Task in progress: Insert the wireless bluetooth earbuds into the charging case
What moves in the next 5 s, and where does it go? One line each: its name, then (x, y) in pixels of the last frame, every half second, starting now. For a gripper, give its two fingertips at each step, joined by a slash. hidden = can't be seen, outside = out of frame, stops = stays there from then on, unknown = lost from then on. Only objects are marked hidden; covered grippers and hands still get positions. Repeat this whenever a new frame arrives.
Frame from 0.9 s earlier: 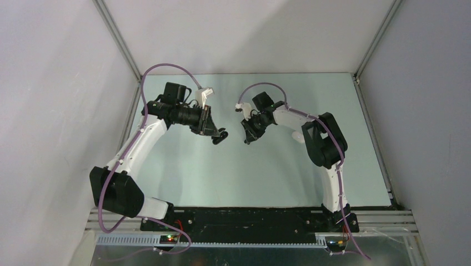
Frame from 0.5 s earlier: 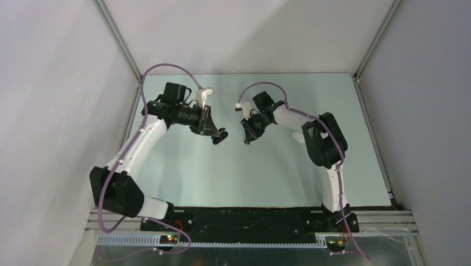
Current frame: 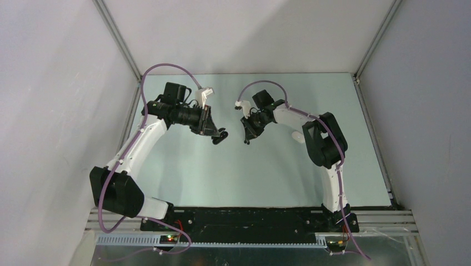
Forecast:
black charging case: (220, 136) (220, 136) (220, 136) (220, 136) (230, 133) (238, 132) (239, 131) (239, 130) hidden hidden hidden
robot's left gripper: (218, 133)/(219, 134) (218, 133)/(219, 134) (217, 133)/(219, 134) (218, 134)/(219, 134) (226, 129)/(228, 130) (238, 128)/(239, 129) stops
robot's right gripper: (246, 139)/(247, 139) (247, 139)/(248, 139) (248, 141)/(248, 140) (249, 141)/(249, 141) (260, 133)/(260, 133) (255, 136)/(255, 136) (249, 130)/(249, 130) stops

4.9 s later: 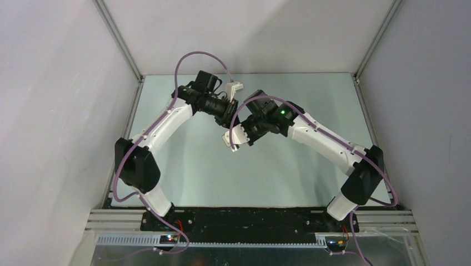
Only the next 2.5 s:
black charging case: hidden hidden (245, 142) (244, 152) stops
robot's left gripper: (241, 129)/(242, 130) (241, 129)/(243, 130) (245, 141)/(246, 142) (244, 152)/(245, 153) (237, 133)/(242, 139) (190, 93)/(209, 102)
robot's right gripper: (246, 131)/(246, 131) (252, 130)/(250, 126) (268, 131)/(269, 126) (274, 136)/(277, 132) (277, 132)/(280, 128) (291, 99)/(311, 90)

